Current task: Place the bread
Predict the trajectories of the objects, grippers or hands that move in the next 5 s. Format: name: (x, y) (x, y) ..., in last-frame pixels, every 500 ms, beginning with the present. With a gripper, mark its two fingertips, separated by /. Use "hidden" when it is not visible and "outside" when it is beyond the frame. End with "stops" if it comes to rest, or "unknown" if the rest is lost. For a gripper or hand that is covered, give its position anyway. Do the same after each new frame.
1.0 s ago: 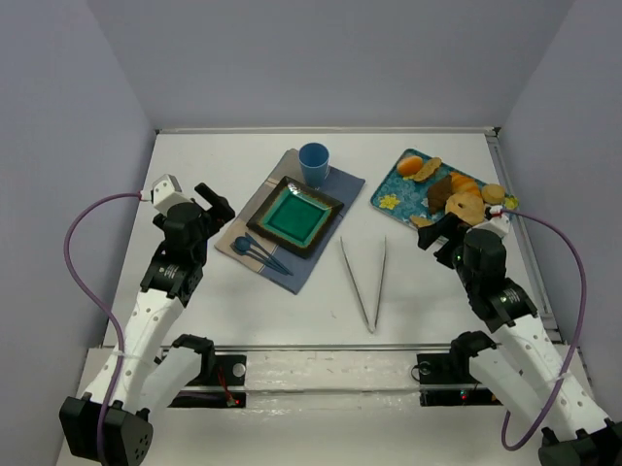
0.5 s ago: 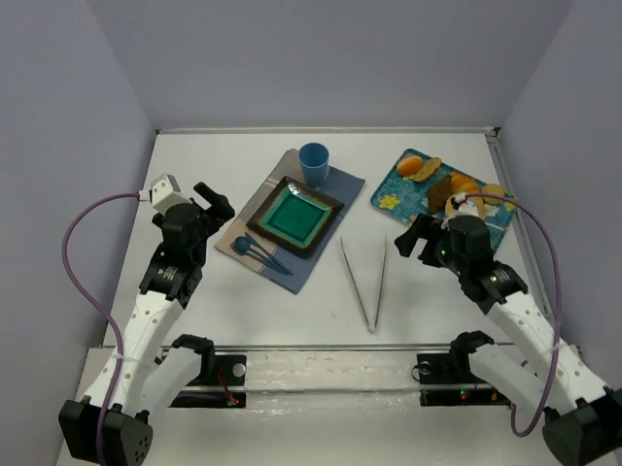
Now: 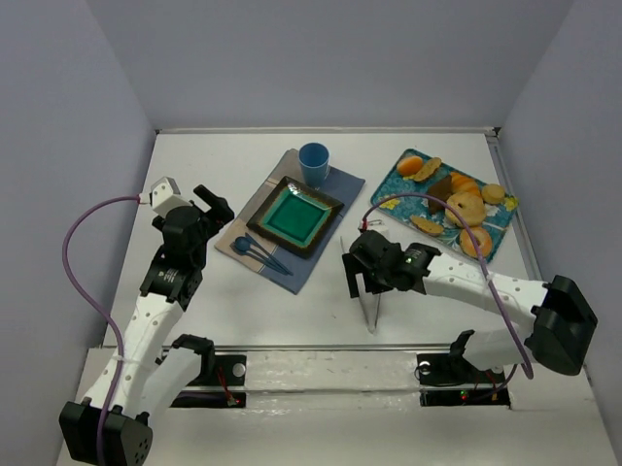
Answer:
metal tongs: (366, 286) (366, 286) (357, 282) (372, 281) (412, 239) (446, 188) (453, 177) (451, 178) (456, 170) (391, 168) (318, 204)
dark brown croissant: (439, 194) (439, 194) (439, 194) (439, 194) (439, 194) (439, 194) (439, 194) (438, 194) (441, 185) (369, 170) (302, 213)
robot's right gripper: (353, 287)/(385, 280) (356, 303)/(387, 295) (339, 285)/(368, 284) (365, 286)/(374, 286) (401, 241)/(410, 244) (437, 194)/(452, 199) (442, 186)/(458, 190) (442, 190)/(454, 194) (450, 182)/(457, 185) (390, 170)/(397, 170) (316, 208)/(322, 205)

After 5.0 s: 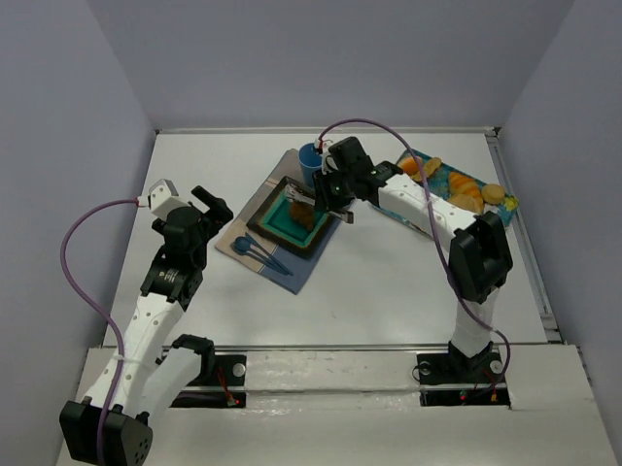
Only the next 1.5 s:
metal tongs: (318, 204) (316, 195) (377, 225) (373, 277)
robot's right gripper: (316, 208)/(322, 205) (312, 200)/(328, 193) (369, 227)/(386, 227) (366, 273)/(396, 272)

